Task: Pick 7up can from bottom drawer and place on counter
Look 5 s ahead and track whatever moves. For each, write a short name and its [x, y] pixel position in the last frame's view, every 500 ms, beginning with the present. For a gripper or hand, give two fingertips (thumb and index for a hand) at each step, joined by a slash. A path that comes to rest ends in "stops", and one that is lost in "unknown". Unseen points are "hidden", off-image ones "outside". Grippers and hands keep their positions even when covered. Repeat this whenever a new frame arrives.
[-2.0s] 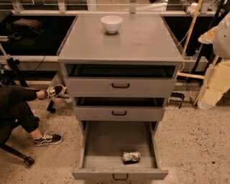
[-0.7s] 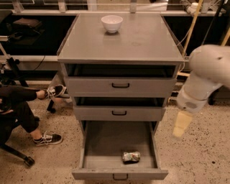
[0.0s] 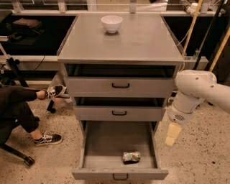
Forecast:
robot gripper with yellow fingers: [169, 144]/[173, 106] [160, 144]/[165, 110] [153, 143]/[159, 114] [148, 143]/[153, 118] [142, 143]/[147, 123] [136, 155]/[145, 134] [133, 155]/[143, 134] [132, 155]/[143, 134] [129, 155]/[142, 134] [127, 155]/[141, 135] [125, 156]/[140, 136]

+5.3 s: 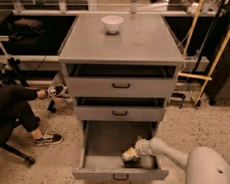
silver-green 7up can: [131, 157] [131, 157] [131, 157] [131, 157] [131, 157] [131, 156] [133, 154] [133, 153] [135, 153] [150, 149] [165, 145]
robot gripper with yellow fingers: [123, 157]/[139, 137] [124, 154]/[139, 134] [121, 157]/[136, 137] [122, 160]/[135, 139] [123, 162]/[134, 141] [123, 160]/[132, 142] [122, 156]/[128, 146] [123, 155]/[128, 146] [125, 154]/[130, 146] [140, 148]/[147, 139] [155, 142]/[164, 133]

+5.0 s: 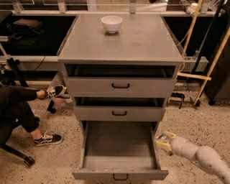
silver-green 7up can: [165, 145] [182, 137] [186, 122] [190, 107] [189, 98] [188, 85] [185, 37] hidden hidden hidden hidden
robot gripper with yellow fingers: [155, 142]/[164, 133] [172, 133]/[182, 123] [174, 120]/[185, 108] [176, 107]/[189, 93] [173, 99]/[187, 84] [172, 87]/[187, 70] [165, 42]/[183, 19] outside outside outside outside
human hand: outside outside outside outside outside outside [3, 35]/[8, 37] outside outside [18, 88]/[24, 92] [16, 98]/[22, 103]

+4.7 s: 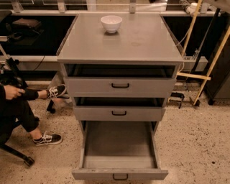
silver-green 7up can: hidden [147, 4] [150, 15] [151, 28] [148, 34] [144, 40] [144, 42] [144, 42] [144, 41] stops
robot gripper with yellow fingers: outside [134, 9]/[139, 0] [137, 20]/[141, 3] [138, 33]/[142, 15] [135, 38]/[138, 22] [131, 45]/[134, 30] [130, 49]/[133, 34] [130, 49]/[133, 34] [131, 52]/[136, 27] [137, 51]/[144, 19] [154, 41]/[160, 11]
human hand: [18, 88]/[24, 92] [15, 104]/[21, 109] [8, 117]/[14, 124] outside outside [13, 94]/[21, 98] outside outside outside outside outside

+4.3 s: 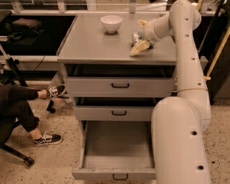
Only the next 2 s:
robot gripper with yellow fingers: [131, 54]/[139, 21] [148, 45]/[155, 14] [165, 35]/[171, 6] [176, 28]/[181, 1] outside

